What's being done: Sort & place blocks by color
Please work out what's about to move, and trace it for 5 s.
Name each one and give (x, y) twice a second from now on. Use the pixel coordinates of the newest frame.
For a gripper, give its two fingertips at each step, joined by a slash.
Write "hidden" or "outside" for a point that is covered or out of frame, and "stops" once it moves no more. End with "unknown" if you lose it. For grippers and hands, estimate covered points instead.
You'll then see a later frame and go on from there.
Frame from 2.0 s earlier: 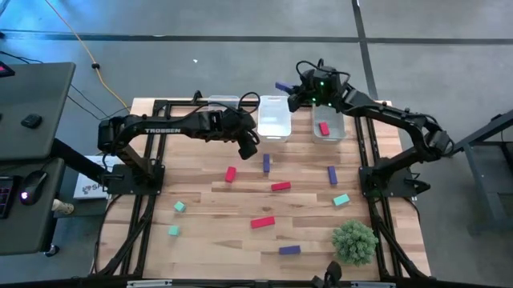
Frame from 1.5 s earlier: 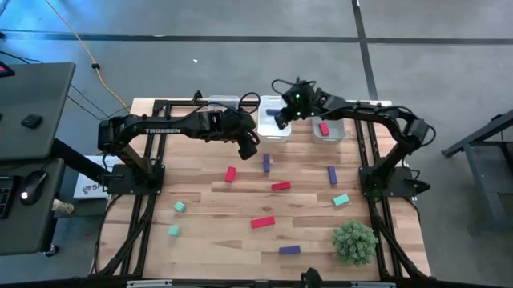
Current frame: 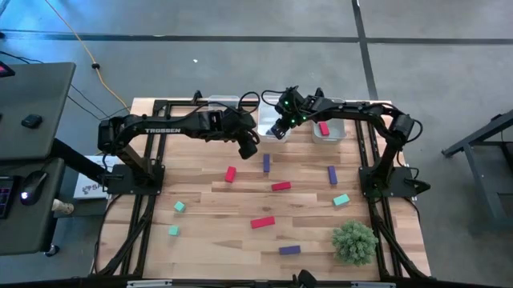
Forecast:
robot's left gripper: (250, 129)/(253, 135) (248, 131)/(252, 136) (235, 133)/(239, 138) (227, 135)/(230, 141) (223, 141)/(226, 146) (219, 150)/(222, 155) stops
robot's right gripper: (274, 127)/(277, 124) (275, 125)/(278, 121) (275, 136)/(277, 133) (271, 159)/(272, 154) (277, 179)/(276, 168) (281, 187)/(280, 177) (282, 191)/(281, 181) (283, 191)/(282, 181) (283, 190)/(283, 187) (281, 178)/(282, 174) (292, 139)/(294, 136)

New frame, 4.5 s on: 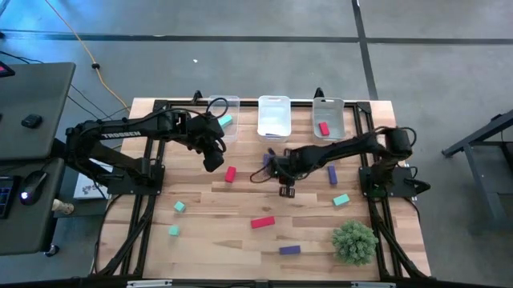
robot's left gripper: (219, 149)/(222, 154) (219, 149)/(222, 154) (219, 149)/(222, 154) (219, 147)/(222, 152) (219, 147)/(222, 152) (219, 147)/(222, 152) (219, 147)/(222, 152) (219, 147)/(222, 152) (219, 146)/(223, 153) (206, 152)/(212, 159) (200, 162)/(205, 169)
robot's right gripper: (281, 178)/(282, 174) (292, 139)/(294, 136) (313, 112)/(315, 109) (328, 108)/(332, 106) (327, 118)/(330, 117) (327, 128)/(331, 126) (326, 133)/(329, 131) (325, 134)/(331, 130) (324, 131)/(331, 128) (318, 125)/(326, 122) (306, 136)/(313, 133)

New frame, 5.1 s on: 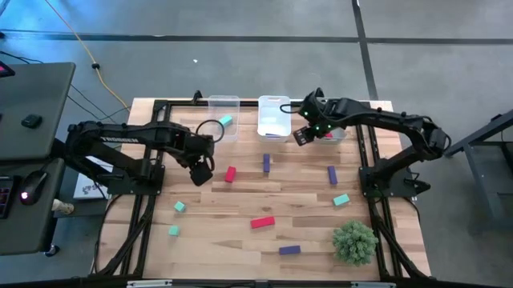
teal cube: (180, 206) (180, 206) (180, 206) hidden hidden hidden hidden hidden (206, 167) (213, 137) (211, 116)
robot's left gripper: (197, 163)/(202, 171) (192, 178)/(198, 185) (182, 191)/(189, 198) (176, 199)/(184, 205) (177, 203)/(185, 208) (177, 205)/(184, 209) (182, 208)/(182, 208) (193, 196)/(193, 196) (210, 170)/(210, 170) (218, 138)/(218, 138) (214, 114)/(214, 115)
robot's right gripper: (304, 138)/(310, 134) (302, 142)/(308, 138) (301, 143)/(307, 139) (301, 144)/(307, 140) (301, 144)/(307, 140) (300, 143)/(306, 139) (298, 141)/(305, 137) (297, 140)/(303, 137) (295, 138)/(301, 135) (294, 139)/(301, 136) (291, 137)/(297, 133)

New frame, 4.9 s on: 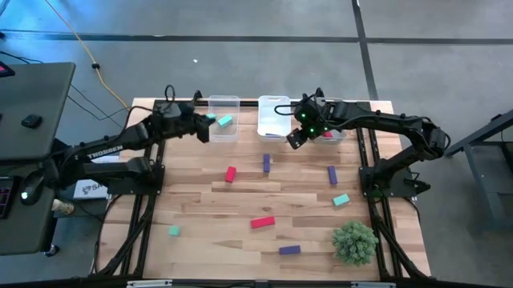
teal cube: (210, 118) (217, 108) hidden hidden hidden hidden (218, 135) stops
robot's left gripper: (214, 119)/(214, 119) (220, 110)/(220, 110) (229, 116)/(229, 116) (226, 122)/(226, 122) (223, 123)/(226, 124) (223, 120)/(227, 122) (223, 111)/(226, 114) stops
robot's right gripper: (293, 138)/(299, 134) (289, 135)/(294, 131) (289, 136)/(295, 131) (289, 136)/(295, 131) (289, 136)/(295, 131) (293, 149)/(299, 146) (302, 166)/(309, 163) (324, 172)/(334, 167) (331, 167)/(342, 162) (329, 173)/(339, 168) (329, 181)/(339, 177)

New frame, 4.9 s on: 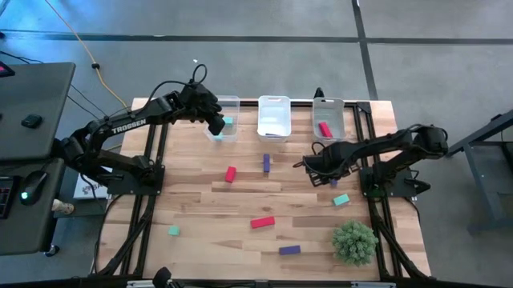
blue rectangular block: (332, 175) (332, 175) hidden hidden hidden (289, 123) (282, 115) (274, 118) (265, 146) (262, 156) (257, 156)
robot's left gripper: (220, 112)/(223, 116) (220, 112)/(223, 115) (220, 112)/(223, 115) (220, 112)/(223, 116) (223, 115)/(226, 118) (236, 113)/(238, 114) (242, 113)/(244, 114) (245, 120)/(247, 120) (246, 135)/(248, 136) (244, 147)/(247, 148) (248, 152)/(250, 153)
robot's right gripper: (328, 180)/(337, 176) (329, 184)/(338, 181) (330, 183)/(336, 181) (327, 182)/(330, 181) (299, 160)/(302, 158) (289, 131)/(292, 129) (284, 113)/(286, 109) (277, 130)/(279, 127) (272, 156)/(273, 152) (270, 164)/(271, 160) (266, 163)/(266, 159)

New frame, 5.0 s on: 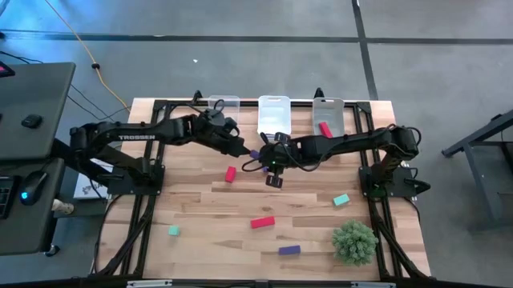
blue rectangular block: (257, 156) hidden hidden hidden hidden (258, 147) (256, 127) (255, 107) (258, 103) (265, 119) (264, 128)
robot's left gripper: (248, 152)/(250, 153) (254, 154)/(257, 155) (258, 154)/(260, 155) (259, 154)/(259, 155) (260, 152)/(260, 152) (259, 144)/(259, 144) (257, 125)/(257, 125) (251, 104)/(251, 104) (256, 94)/(256, 94) (265, 118)/(265, 118) (265, 128)/(265, 128)
robot's right gripper: (266, 163)/(266, 159) (266, 162)/(267, 158) (268, 163)/(269, 158) (268, 162)/(269, 158) (268, 163)/(270, 156) (270, 157)/(273, 151) (273, 125)/(276, 118) (279, 106)/(283, 100) (282, 99)/(287, 93) stops

